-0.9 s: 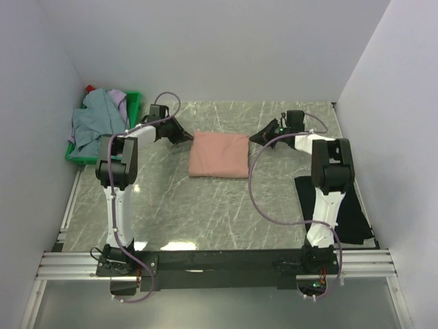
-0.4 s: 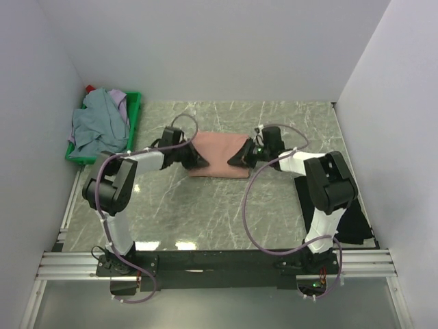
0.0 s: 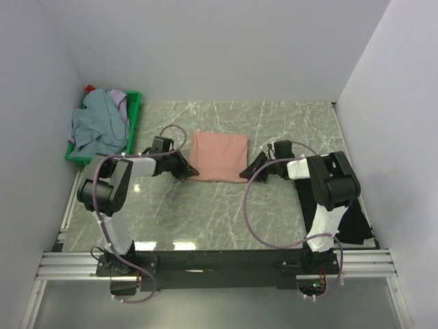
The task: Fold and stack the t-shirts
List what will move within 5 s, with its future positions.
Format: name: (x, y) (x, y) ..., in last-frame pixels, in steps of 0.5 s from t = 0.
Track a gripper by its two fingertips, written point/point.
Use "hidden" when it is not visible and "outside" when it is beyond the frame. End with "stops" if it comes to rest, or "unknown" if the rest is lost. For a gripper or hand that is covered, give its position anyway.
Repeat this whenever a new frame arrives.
folded pink t-shirt: (218, 157) (218, 157) (218, 157) (221, 156) (255, 159) (300, 166) (324, 172) (328, 173) (331, 178) (329, 188) (331, 204)
robot's left gripper: (198, 173)/(198, 173) (187, 169)/(188, 169) (199, 160)/(200, 160) (199, 159)/(199, 159) (199, 152)/(200, 151) (201, 154)/(202, 154) (205, 157)/(206, 156) (206, 156)/(207, 156) (208, 157)/(209, 156) (211, 157)/(211, 157) (214, 160)/(215, 160)
robot's right gripper: (241, 175)/(241, 175) (248, 168)/(253, 173) (237, 156)/(245, 161) (240, 159)/(240, 159) (275, 162)/(275, 162) (318, 167)/(318, 167) (344, 171)/(344, 171) (349, 166)/(349, 166) (351, 172)/(351, 172) (347, 191)/(347, 191) (345, 194)/(354, 214)

